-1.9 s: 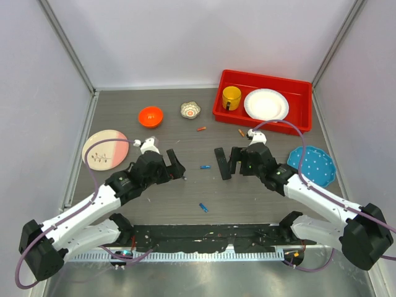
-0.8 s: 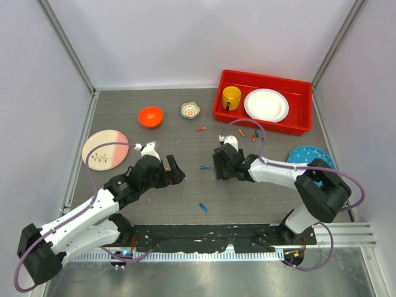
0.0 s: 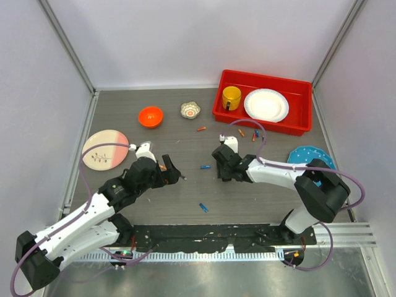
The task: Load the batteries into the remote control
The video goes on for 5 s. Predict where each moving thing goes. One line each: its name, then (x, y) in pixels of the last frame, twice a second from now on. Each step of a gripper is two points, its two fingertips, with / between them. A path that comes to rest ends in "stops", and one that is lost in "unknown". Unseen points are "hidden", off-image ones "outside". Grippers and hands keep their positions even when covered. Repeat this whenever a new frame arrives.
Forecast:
black remote control: (223, 165) (221, 172) (215, 179) (213, 181) (212, 181) (212, 181) (212, 181) (213, 181) (213, 181) (202, 172) (192, 162)
black battery cover: hidden hidden hidden hidden (211, 192) (211, 192) (211, 192) (210, 191) (210, 191) (202, 184) (193, 176)
robot's left gripper: (160, 177)/(179, 172) (157, 177)/(177, 171) (156, 177)/(174, 171) (155, 178)/(173, 171) (176, 171)/(197, 169) (205, 173)/(224, 178) (205, 175)/(222, 180) (209, 175)/(221, 179) (211, 175)/(219, 178) (193, 146)/(201, 146) (179, 150)/(182, 150)
robot's right gripper: (221, 172)/(230, 171) (217, 175)/(226, 176) (212, 186)/(221, 188) (205, 185)/(221, 190) (228, 161)/(250, 165) (242, 172)/(263, 172) (244, 171)/(265, 172) (244, 172)/(265, 173) (244, 173)/(265, 174) (235, 164)/(255, 165) (207, 165)/(220, 163)

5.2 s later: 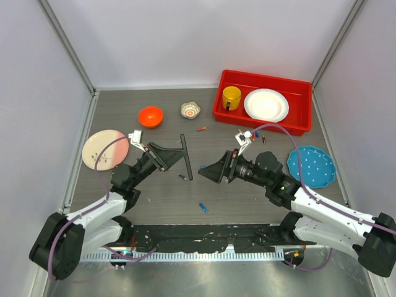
black remote control: (186, 157) (187, 159) (187, 159) (186, 158) (187, 159) (194, 160) (202, 162) (202, 163) (201, 163) (194, 163) (188, 162)
robot's left gripper: (185, 150)/(186, 150) (188, 152)/(187, 153) (187, 152)/(187, 153) (186, 151)/(186, 152) (186, 150)/(185, 151) (182, 148)/(186, 149) (187, 156)/(200, 157) (193, 160)/(206, 159) (202, 159)/(209, 159) (207, 156)/(209, 156) (198, 157)/(200, 157)
robot's right gripper: (200, 171)/(208, 167) (193, 175)/(201, 171) (189, 174)/(195, 170) (184, 176)/(189, 172) (184, 176)/(186, 173) (193, 177)/(198, 173) (206, 181)/(214, 175) (204, 181)/(213, 175) (204, 180)/(213, 175) (204, 180)/(213, 175) (199, 179)/(217, 169)

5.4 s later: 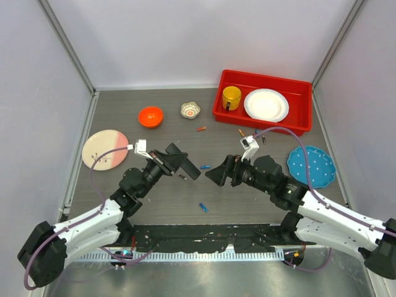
black remote control: (183, 161) (183, 162) (183, 162) (183, 162) (183, 162) (183, 162) (186, 164) (190, 166) (196, 166) stops
black battery cover: (193, 173) (192, 173) (193, 173) (193, 173) (193, 173) (192, 174) (195, 176) (199, 178) (204, 178) hidden hidden
robot's left gripper: (185, 153)/(186, 153) (184, 153)/(185, 153) (184, 153)/(186, 154) (184, 153)/(186, 154) (184, 153)/(186, 154) (184, 153)/(185, 153) (183, 153)/(185, 153) (190, 158)/(191, 157) (200, 157)/(200, 156) stops
robot's right gripper: (206, 173)/(220, 170) (196, 170)/(204, 173) (190, 165)/(197, 169) (189, 166)/(196, 170) (189, 168)/(194, 171) (188, 168)/(194, 170) (188, 168)/(199, 170) (200, 168)/(218, 161) (201, 181)/(220, 170) (199, 186)/(215, 175) (202, 184)/(214, 176)

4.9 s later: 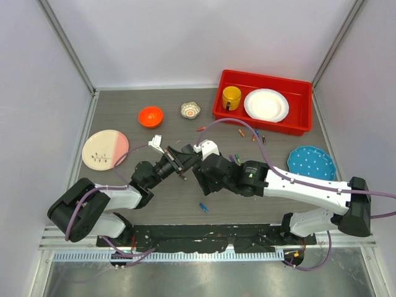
black remote control: (197, 164) (196, 164) (196, 164) (196, 164) (196, 164) (196, 164) (195, 164) (189, 169) (183, 175) stops
black battery cover: hidden hidden (204, 176) hidden hidden hidden hidden hidden (241, 175) stops
robot's left gripper: (200, 156)/(201, 155) (200, 156)/(200, 155) (199, 156)/(199, 155) (199, 156)/(200, 156) (200, 157)/(200, 156) (200, 157)/(200, 156) (199, 158)/(200, 157) (189, 156)/(190, 156) (186, 167)/(186, 167) stops
robot's right gripper: (201, 185)/(214, 175) (204, 183)/(213, 176) (202, 183)/(217, 173) (201, 186)/(215, 175) (203, 183)/(214, 175) (204, 183)/(212, 176) (208, 180)/(217, 174) (237, 176)/(247, 174) (239, 179)/(248, 178) (235, 178)/(250, 177) (232, 161)/(250, 160)

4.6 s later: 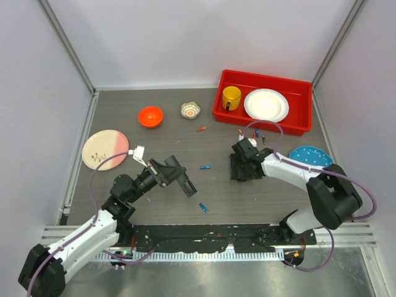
black remote control: (181, 176) (182, 176) (176, 176) (177, 180) (176, 181) (175, 181) (175, 181) (176, 182) (176, 182) (175, 179) (171, 176)
robot's left gripper: (184, 168)/(184, 167) (185, 168)/(186, 168) (179, 167)/(180, 167) (181, 172)/(181, 172) (178, 172)/(179, 172) (179, 172)/(179, 173) (179, 173)/(179, 173) (180, 174)/(180, 174) (180, 173)/(180, 173) (178, 170)/(178, 170) (173, 167)/(174, 167)
robot's right gripper: (235, 178)/(251, 177) (227, 165)/(244, 161) (206, 167)/(224, 163) (199, 163)/(218, 160) (199, 169)/(216, 164) (199, 169)/(215, 166) (199, 168)/(213, 165) (201, 167)/(211, 165) (204, 166)/(214, 166) (210, 157)/(217, 164) (214, 161)/(220, 169)

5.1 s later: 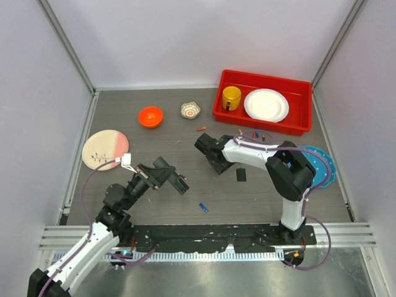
black remote control: (171, 176) (171, 176) (171, 176) (174, 180) (176, 183) (176, 183) (176, 183) (179, 180) (187, 173) (194, 169) (195, 169)
blue battery: hidden hidden (214, 167) (214, 167) (214, 167) (214, 167) (214, 167) (212, 165) (207, 168) (203, 179) (200, 181)
robot's left gripper: (173, 167)/(174, 167) (173, 167)/(174, 167) (173, 168)/(174, 167) (175, 170)/(176, 170) (179, 175)/(180, 175) (179, 175)/(179, 175) (179, 174)/(180, 174) (180, 173)/(181, 173) (191, 165)/(191, 164) (198, 161)/(199, 160) (199, 162)/(200, 161)
robot's right gripper: (214, 162)/(220, 170) (214, 163)/(220, 171) (212, 162)/(222, 170) (211, 158)/(223, 155) (211, 168)/(218, 164) (211, 165)/(216, 162) (212, 167)/(216, 164) (215, 163)/(217, 162) (206, 166)/(208, 166) (201, 174)/(203, 173) (197, 175)/(199, 174)

